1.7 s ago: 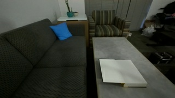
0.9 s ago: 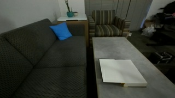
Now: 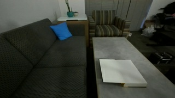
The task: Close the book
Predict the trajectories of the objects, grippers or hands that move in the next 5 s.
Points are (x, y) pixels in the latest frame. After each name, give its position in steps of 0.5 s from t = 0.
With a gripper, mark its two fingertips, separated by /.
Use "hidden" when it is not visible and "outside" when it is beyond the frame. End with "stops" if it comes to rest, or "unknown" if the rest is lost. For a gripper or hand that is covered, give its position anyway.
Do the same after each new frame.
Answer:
gripper: outside (167, 9)/(169, 8) (135, 19)/(134, 19) (135, 18)/(134, 19) (128, 19)/(127, 20) (113, 25)/(110, 26) (108, 34)/(105, 35) (104, 37)/(98, 40) (101, 45)/(95, 48) (99, 50)/(93, 54) (100, 57)/(94, 61)

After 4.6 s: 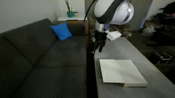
gripper: (99, 52)/(93, 56) (100, 57)/(93, 61) (99, 60)/(93, 65) (100, 63)/(93, 67) (98, 66)/(90, 68) (97, 72)/(88, 74) (100, 77)/(91, 81) (100, 80)/(92, 85) (101, 82)/(92, 87) (105, 82)/(97, 88) (104, 81)/(97, 87)

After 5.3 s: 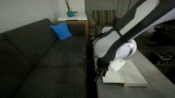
black hardcover book with yellow spine: (121, 72) (121, 72) (121, 72) (121, 72) (121, 72) (121, 72) (122, 72) (122, 72) (124, 71) (126, 71) (128, 70)
gripper: (103, 76)/(95, 82) (98, 68)/(89, 71) (97, 72)/(86, 71) (96, 76)/(85, 73) (99, 81)/(87, 77) (98, 82)/(92, 80) (99, 81)/(99, 81) (101, 81)/(101, 81) (101, 80)/(101, 80) (104, 76)/(104, 76) (106, 73)/(106, 73)

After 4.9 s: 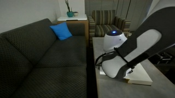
black hardcover book with yellow spine: (128, 70) (130, 70) (132, 70) (134, 70) (136, 71) stops
gripper: (106, 74)/(106, 74) (107, 71)/(107, 71) (110, 66)/(110, 66) (113, 64)/(113, 64) (121, 63)/(121, 63) (139, 68)/(139, 68) (156, 74)/(156, 74) (147, 59)/(147, 59) (146, 46)/(142, 46) (146, 35)/(136, 38) (158, 27)/(152, 35)

